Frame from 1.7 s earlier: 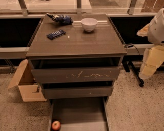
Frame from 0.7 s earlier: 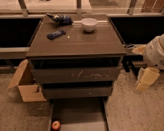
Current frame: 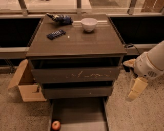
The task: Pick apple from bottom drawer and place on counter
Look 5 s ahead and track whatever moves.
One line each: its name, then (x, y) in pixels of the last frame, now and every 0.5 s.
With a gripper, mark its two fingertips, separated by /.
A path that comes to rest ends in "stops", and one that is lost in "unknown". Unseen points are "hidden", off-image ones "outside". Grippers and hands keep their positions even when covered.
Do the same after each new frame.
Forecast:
robot gripper with yellow fingers: (123, 63)/(128, 100) (114, 71)/(119, 106) (106, 79)/(110, 112) (99, 84)/(105, 117) (93, 88)/(100, 119) (88, 91)/(95, 121) (82, 96)/(88, 123) (78, 99)/(84, 124) (75, 101)/(80, 125) (70, 103)/(74, 125) (69, 104)/(72, 126)

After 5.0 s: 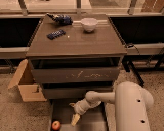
red apple: (56, 126) (56, 126) (56, 126) (56, 126) (56, 126) (56, 126) (56, 126) (56, 125) (57, 123) (60, 120) (63, 119)
robot gripper with yellow fingers: (69, 104)/(72, 126) (67, 107)/(69, 128) (65, 108)/(66, 129) (62, 110)/(63, 130) (60, 111)/(60, 130) (58, 112)/(58, 130) (56, 114)/(56, 130) (55, 117)/(55, 130) (56, 118)/(55, 128) (59, 114)/(57, 125) (61, 114)/(61, 125)

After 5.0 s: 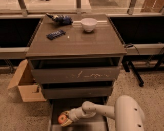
red apple: (63, 119) (62, 120) (62, 118) (61, 118) (61, 119) (60, 118) (59, 115) (59, 114) (56, 109) (52, 101) (50, 95)
robot gripper with yellow fingers: (61, 114)/(61, 125) (61, 114)/(60, 126) (60, 113)/(60, 125) (59, 112)/(59, 125) (58, 113)/(59, 127) (57, 111)/(58, 125) (55, 108)/(58, 124) (55, 107)/(58, 123) (51, 101)/(54, 118) (48, 93)/(49, 111) (46, 87)/(47, 105)

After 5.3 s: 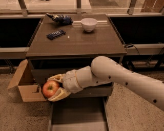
red apple: (51, 89) (59, 73) (72, 56) (73, 52) (76, 42) (78, 33) (79, 31) (77, 30) (74, 28) (71, 28) (70, 30)
robot gripper with yellow fingers: (47, 80)/(48, 100) (56, 64)/(55, 84) (70, 47)/(67, 65) (71, 44)/(68, 62) (75, 34)/(70, 50) (79, 26)/(73, 41) (80, 25)/(74, 37) (78, 24)/(72, 36) (75, 22)/(69, 34) (73, 22)/(67, 33) (72, 25)/(65, 35)

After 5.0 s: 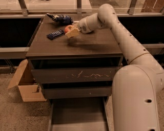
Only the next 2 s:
robot gripper with yellow fingers: (72, 25)/(65, 35) (71, 27)/(64, 37) (71, 28)/(64, 37) (72, 26)/(63, 38) (73, 24)/(63, 39)

